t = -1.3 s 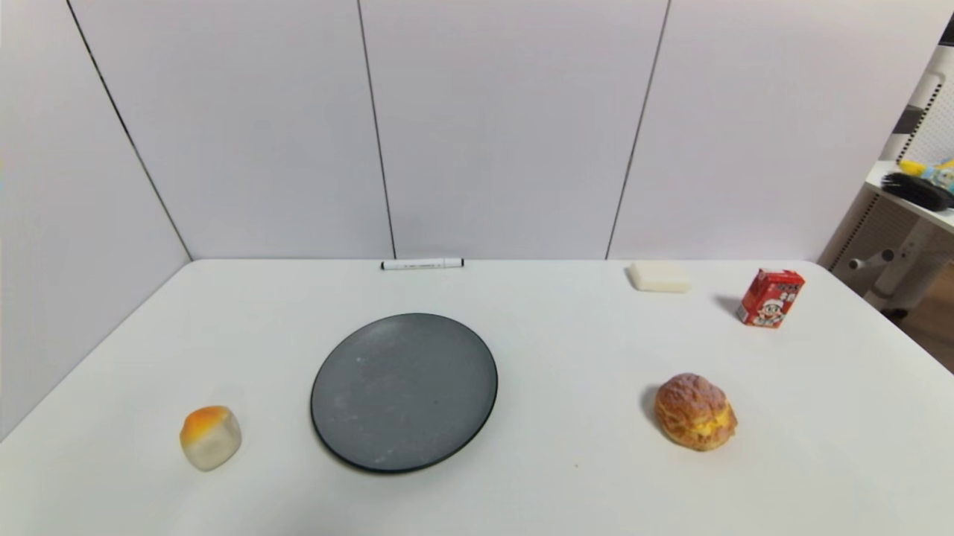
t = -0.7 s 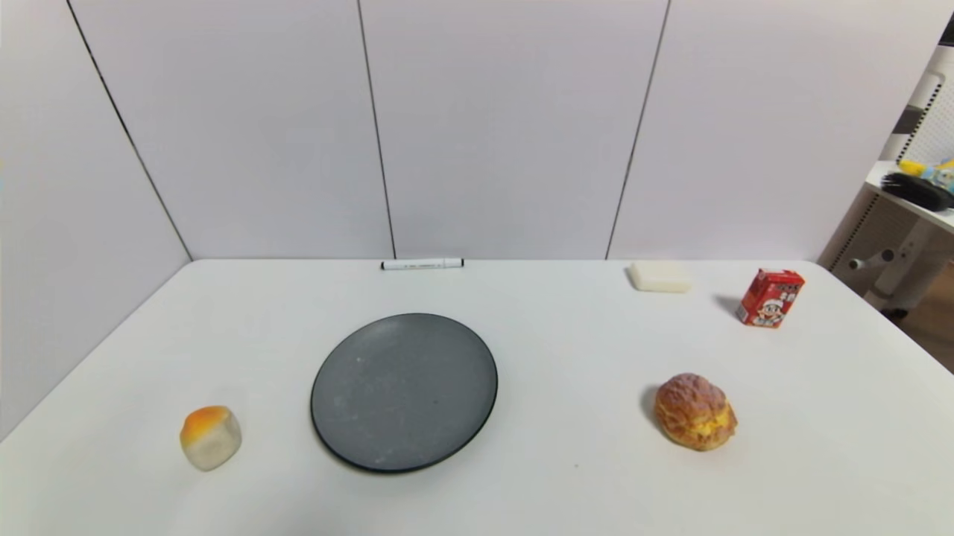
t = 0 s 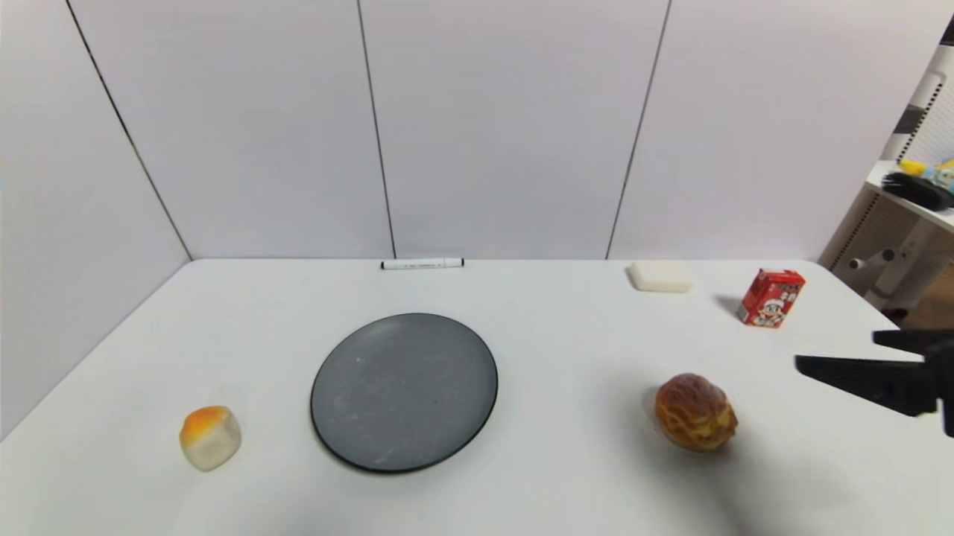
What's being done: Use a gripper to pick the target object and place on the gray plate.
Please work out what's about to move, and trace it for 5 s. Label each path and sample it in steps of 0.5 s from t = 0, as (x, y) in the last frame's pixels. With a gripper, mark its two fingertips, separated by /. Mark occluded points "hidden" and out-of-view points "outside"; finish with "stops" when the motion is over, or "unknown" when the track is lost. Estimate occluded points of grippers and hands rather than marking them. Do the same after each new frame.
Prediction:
round brown bread bun: (695, 411) (695, 411) (697, 413) (701, 413) (707, 411) (692, 403) (618, 365) (541, 344) (456, 359) (400, 373) (401, 384)
robot's right gripper: (816, 362)/(895, 337) (668, 364)/(727, 339) (656, 384)/(716, 360) (675, 418)/(735, 390) (685, 413)/(722, 395) (688, 406)/(715, 391) (635, 359)/(660, 342) (500, 336)/(527, 317) (404, 369)/(435, 343) (377, 372)/(409, 346) (381, 377)/(412, 352)

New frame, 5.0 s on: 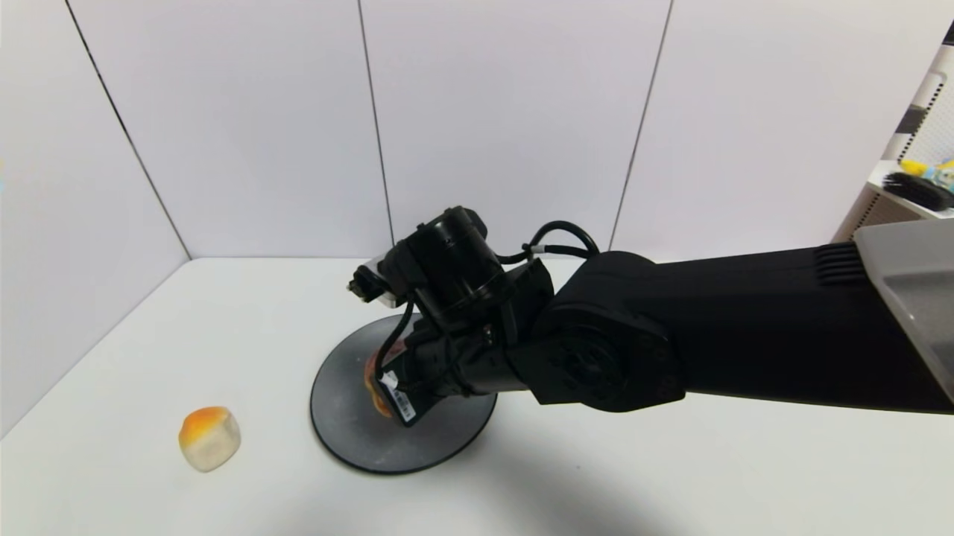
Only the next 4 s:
round brown bread bun: (401, 384) (407, 390) (413, 396) stops
robot's right gripper: (381, 377)/(412, 352) (380, 378)/(414, 350) (372, 394)/(425, 350) (387, 371)/(448, 325) (546, 276)/(615, 250) (810, 296)/(909, 288) outside outside outside

